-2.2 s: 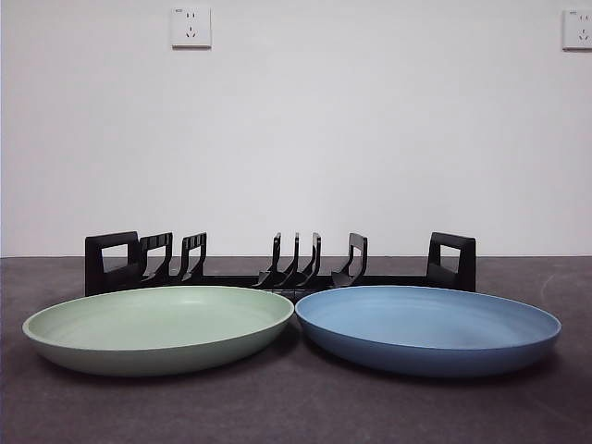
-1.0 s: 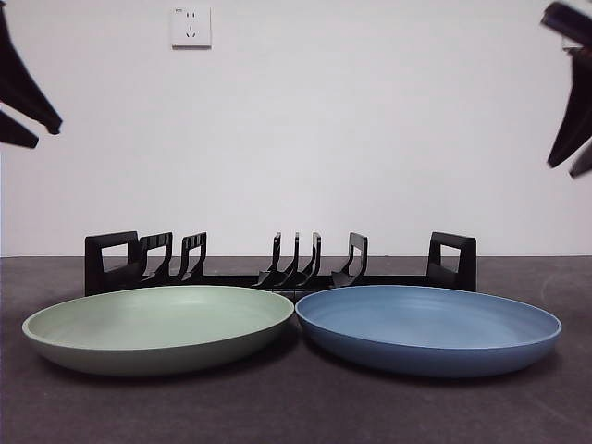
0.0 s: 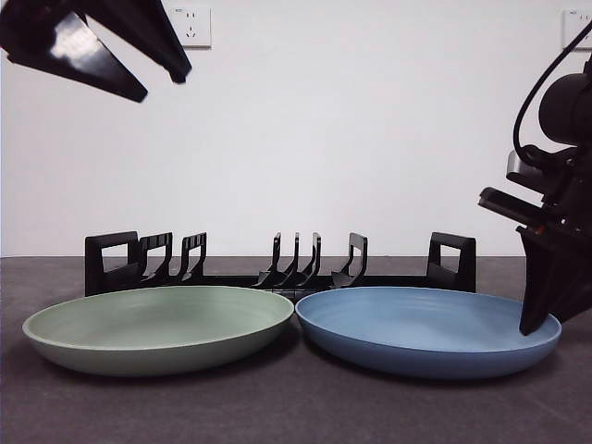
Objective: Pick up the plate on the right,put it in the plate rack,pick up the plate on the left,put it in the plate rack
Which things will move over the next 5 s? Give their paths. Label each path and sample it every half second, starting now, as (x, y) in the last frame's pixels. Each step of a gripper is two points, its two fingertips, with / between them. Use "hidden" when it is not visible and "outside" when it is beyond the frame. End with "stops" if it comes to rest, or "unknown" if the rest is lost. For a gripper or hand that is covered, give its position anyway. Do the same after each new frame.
blue plate: (428, 332) (434, 272) (373, 206) (343, 204) (312, 201) (256, 145) (228, 95) (178, 107) (177, 154) (177, 198) (179, 208)
left gripper: (184, 77)/(144, 97) (243, 116)/(234, 114) (267, 247)/(286, 188) (276, 247)/(279, 191) (294, 220)/(282, 192) (282, 130)/(274, 122) (238, 45)/(230, 44) (184, 54)/(176, 54) (185, 103)/(177, 102) (188, 152)/(178, 154) (188, 152)/(170, 166)
right gripper: (524, 333)/(537, 337) (534, 264)/(544, 268) (464, 212)/(477, 222) (443, 145)/(465, 171) (418, 66)/(452, 111) (474, 0)/(496, 17) (476, 0)/(497, 20) (476, 0)/(497, 21) (476, 0)/(498, 22) (476, 0)/(498, 23) (476, 0)/(497, 27)

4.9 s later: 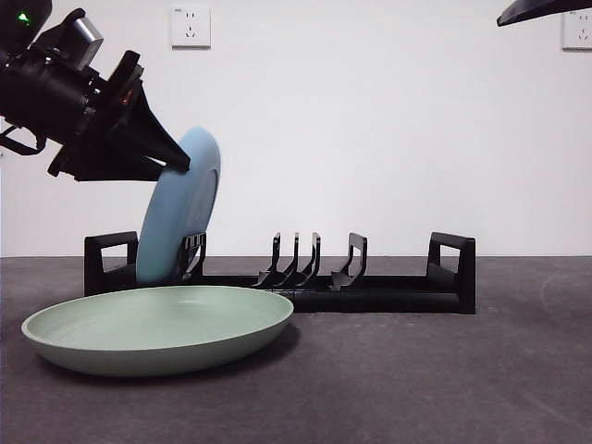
green plate: (158, 330) (158, 330) (158, 330) (158, 330) (158, 330) (181, 324) (251, 225) (296, 190) (311, 176) (353, 102) (340, 111)
left gripper: (188, 166)/(173, 178) (189, 98)/(157, 122) outside outside outside outside (214, 175)/(229, 121) (251, 256)/(254, 187) (307, 182)/(299, 162) (372, 55)/(363, 52) (353, 52)/(344, 53)
right gripper: (476, 0)/(498, 23) (474, 3)/(495, 45) (355, 132)/(389, 168) (274, 274)/(316, 292) (278, 319)/(290, 326) (310, 307)/(319, 309) (367, 211)/(376, 214) (393, 152)/(411, 162) (391, 87)/(434, 116) outside outside

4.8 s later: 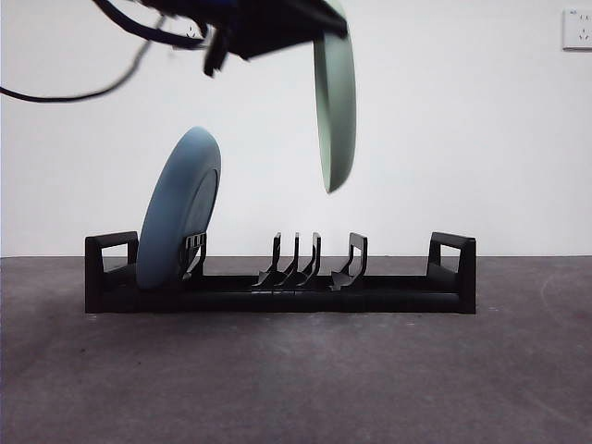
green plate: (335, 93) (346, 132) (337, 173) (338, 186) (340, 201) (345, 210) (351, 212) stops
left gripper: (346, 31)/(338, 32) (362, 78)/(352, 78) (356, 124)/(347, 123) (357, 141)/(347, 141) (358, 161)/(338, 167) (369, 136)/(333, 155) (384, 90)/(333, 120) outside outside outside outside

